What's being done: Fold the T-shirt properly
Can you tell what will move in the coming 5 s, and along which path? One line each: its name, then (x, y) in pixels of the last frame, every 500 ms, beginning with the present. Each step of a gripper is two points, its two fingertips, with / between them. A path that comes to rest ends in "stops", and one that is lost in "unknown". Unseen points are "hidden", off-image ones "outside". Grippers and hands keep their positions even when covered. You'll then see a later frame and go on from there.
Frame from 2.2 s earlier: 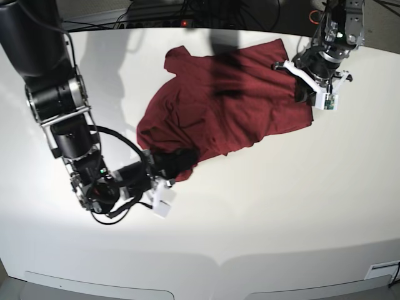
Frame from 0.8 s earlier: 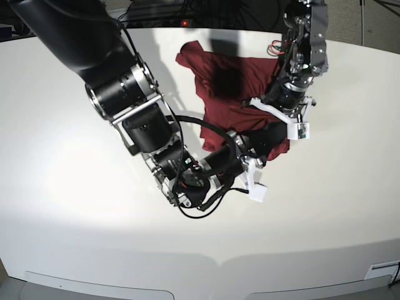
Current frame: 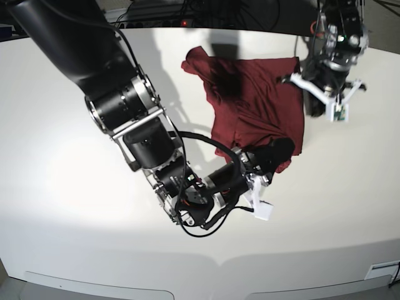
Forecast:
dark red T-shirt: (254, 104) (254, 102) (246, 105) (242, 107) (242, 107) (242, 107) (242, 107) (243, 107) (247, 106) (254, 104) (261, 101)
robot's left gripper: (309, 113)/(309, 113) (300, 88)/(300, 88) (257, 104)/(257, 104) (265, 103)/(265, 103) (296, 114)/(296, 114) (250, 147)/(234, 142) (228, 165)/(213, 160) (221, 167)/(206, 161) (216, 146)/(214, 145) (228, 149)/(226, 149) (290, 89)/(288, 89)
robot's right gripper: (305, 156)/(304, 156) (303, 138)/(302, 138) (303, 139)/(302, 139) (306, 140)/(299, 140) (314, 197)/(306, 199) (218, 220)/(208, 223) (114, 222)/(105, 222) (83, 188)/(75, 187) (84, 193)/(75, 192) stops

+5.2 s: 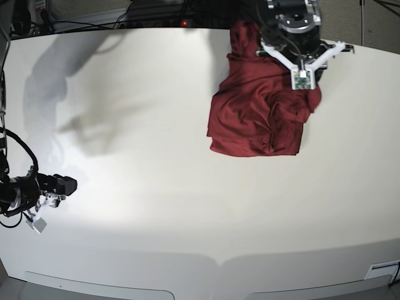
dark red T-shirt: (264, 100) (284, 102) (287, 110) (300, 113) (300, 113) (300, 113) (300, 113) (300, 120) (300, 127) (301, 134) (301, 133)
robot's left gripper: (308, 87)/(307, 87) (347, 110)/(345, 110) (345, 126)/(343, 126) (391, 135)/(378, 138) (311, 164)/(299, 159) (275, 147)/(266, 139) (288, 153)/(278, 145) (281, 141)/(277, 138) (275, 172)/(274, 172) (289, 207)/(289, 207) (311, 208)/(296, 205)
robot's right gripper: (84, 195)/(76, 194) (89, 195)/(81, 195) (89, 194)/(81, 193) (89, 194)/(81, 193) (110, 196)/(102, 196) (111, 187)/(103, 187) (111, 178)/(102, 178) (111, 178)/(102, 178) (111, 178)/(103, 179) (113, 181)/(105, 181) (113, 181)/(105, 181)

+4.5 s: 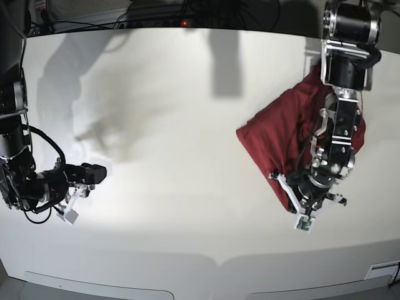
dark red T-shirt: (301, 134) (301, 133) (301, 132) (298, 130) (275, 126) (236, 124) (239, 124) (241, 123) stops
robot's left gripper: (289, 207)/(289, 207) (311, 208)/(296, 205) (359, 191)/(359, 191) (362, 127)/(362, 127) (304, 149)/(304, 149) (299, 160)/(299, 160) (321, 140)/(321, 140) (314, 120)/(314, 120) (310, 75)/(310, 75) (306, 46)/(306, 46) (305, 24)/(305, 24)
robot's right gripper: (113, 181)/(105, 181) (113, 181)/(105, 181) (120, 182)/(111, 182) (122, 183)/(113, 183) (122, 182)/(113, 182) (122, 178)/(117, 178) (157, 140)/(156, 140) (122, 159)/(121, 159) (76, 170)/(76, 170) (28, 152)/(28, 152) (12, 132)/(12, 131)

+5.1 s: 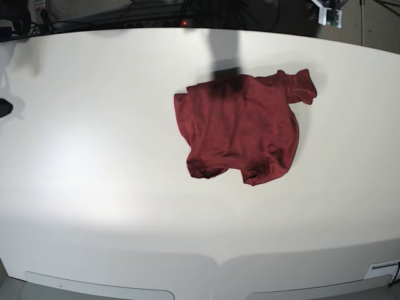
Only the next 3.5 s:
robot's left gripper: (305, 18)/(305, 18) (305, 6)/(304, 6) (297, 3)/(297, 3) outside outside outside outside outside
robot's right gripper: (11, 120)/(11, 120) (9, 66)/(9, 66) (36, 15)/(36, 15) outside outside outside outside outside

